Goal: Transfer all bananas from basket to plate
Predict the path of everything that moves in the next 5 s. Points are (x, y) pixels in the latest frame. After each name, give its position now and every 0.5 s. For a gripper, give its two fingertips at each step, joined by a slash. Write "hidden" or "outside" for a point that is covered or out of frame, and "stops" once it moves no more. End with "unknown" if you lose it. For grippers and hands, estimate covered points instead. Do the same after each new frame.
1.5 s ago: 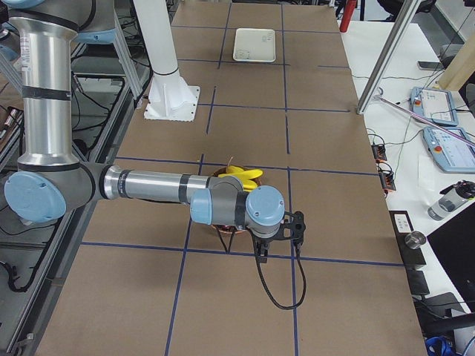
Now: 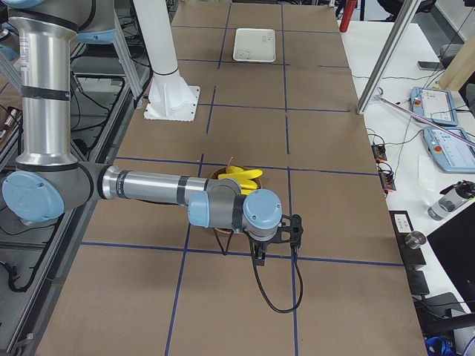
robot's right gripper: (262, 228)/(260, 256) (264, 226)/(262, 254) (273, 218)/(272, 246) (276, 208)/(278, 235) (254, 191)/(255, 215) (235, 191)/(237, 214) (232, 182)/(232, 203) (232, 189)/(232, 210) (229, 192)/(229, 212) (227, 199)/(228, 214) (227, 198)/(228, 213)

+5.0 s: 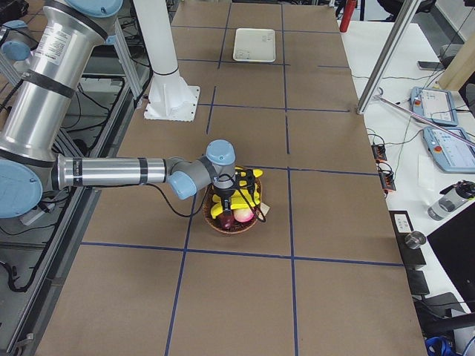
yellow banana: (234, 205) (233, 204) (233, 203) (236, 199) (245, 192) (266, 168) (292, 129) (274, 97) (266, 81) (263, 72) (260, 63)
robot's left gripper: outside outside outside outside outside outside (274, 2)/(276, 6) (280, 23)/(282, 25) (283, 39)/(287, 37) (277, 51)/(282, 46) (267, 59)/(273, 52)
robot's right gripper: (226, 199)/(228, 213) (225, 201)/(226, 214) (225, 203)/(226, 211) (222, 199)/(222, 208) (230, 194)/(231, 204) (266, 163)/(267, 172) (279, 111)/(279, 119) (262, 87)/(262, 95) (256, 74)/(256, 81) (252, 63)/(252, 71) (246, 59)/(246, 67)

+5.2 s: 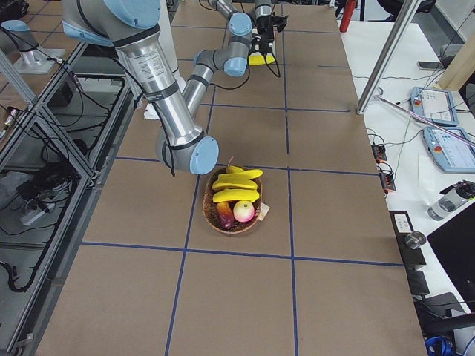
yellow banana: (259, 59) (258, 59) (258, 59) (258, 59) (258, 59) (265, 56) (266, 49) (262, 40) (260, 33) stops
robot's left gripper: (265, 60)/(270, 54) (258, 62)/(264, 55) (257, 62)/(263, 56) (258, 63)/(261, 60) (258, 62)/(261, 60) (267, 60)/(269, 58) (275, 48)/(277, 48) (266, 36)/(267, 38) (264, 32)/(266, 34) stops
robot's right gripper: (245, 58)/(245, 65) (245, 58)/(245, 65) (245, 58)/(245, 65) (245, 57)/(245, 64) (245, 52)/(245, 66) (247, 48)/(246, 66) (254, 51)/(253, 70) (260, 58)/(257, 77) stops

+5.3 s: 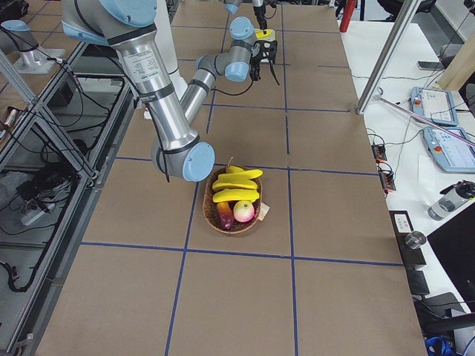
yellow banana: (235, 184) (235, 184) (235, 184) (235, 184) (235, 184) (235, 184) (235, 184) (235, 184) (235, 184) (235, 184) (240, 170)
robot's left gripper: (262, 28)/(265, 33) (263, 25)/(267, 30) (264, 22)/(268, 27) (260, 32)/(265, 37) (259, 38)/(264, 43) stops
robot's right gripper: (262, 60)/(259, 78) (266, 71)/(262, 89) (261, 91)/(259, 108) (249, 120)/(250, 137) (241, 146)/(239, 162) (235, 164)/(233, 178) (233, 169)/(231, 183) (229, 175)/(227, 186) (228, 178)/(226, 189) (228, 179)/(227, 187) (230, 172)/(228, 180)

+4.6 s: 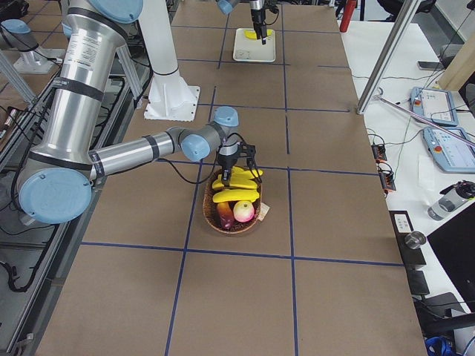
yellow banana: (235, 184) (241, 166) (249, 149) (258, 129) (254, 96) (251, 64) (247, 60) (243, 57) stops
robot's left gripper: (259, 39)/(264, 44) (259, 39)/(264, 44) (259, 40)/(264, 44) (261, 41)/(266, 45) (258, 46)/(264, 44) (255, 50)/(261, 45) (255, 52)/(261, 47) (246, 58)/(251, 54) (245, 60)/(249, 56) (246, 60)/(247, 58) (251, 59)/(252, 57)
robot's right gripper: (228, 179)/(227, 186) (231, 169)/(229, 176) (244, 138)/(243, 146) (260, 99)/(260, 107) (251, 76)/(251, 83) (242, 60)/(243, 68) (235, 55)/(236, 63) (234, 55)/(235, 62) (234, 55)/(235, 62) (234, 53)/(235, 62) (234, 45)/(235, 63)

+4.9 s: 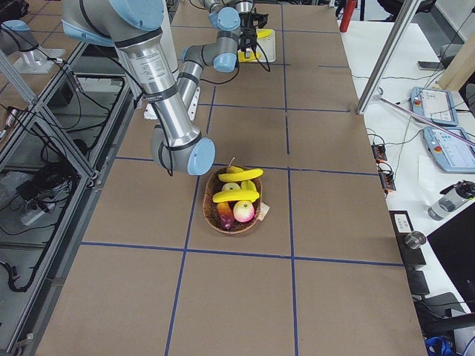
yellow banana: (243, 56) (247, 50) (250, 44) (253, 38) stops
robot's left gripper: (248, 59)/(250, 58) (262, 55)/(264, 55) (260, 42)/(261, 44) (255, 36)/(257, 39) (258, 33)/(259, 36) (258, 33)/(260, 36) (258, 32)/(261, 37) (261, 28)/(264, 36) (266, 28)/(269, 33) (264, 35)/(269, 40) (260, 44)/(264, 47)
robot's right gripper: (234, 45)/(235, 64) (237, 45)/(238, 64) (246, 56)/(246, 75) (252, 66)/(251, 84) (252, 66)/(251, 84) (253, 65)/(251, 83) (253, 65)/(252, 83) (256, 68)/(255, 87) (259, 96)/(256, 115) (244, 135)/(244, 154) (231, 167)/(229, 185)

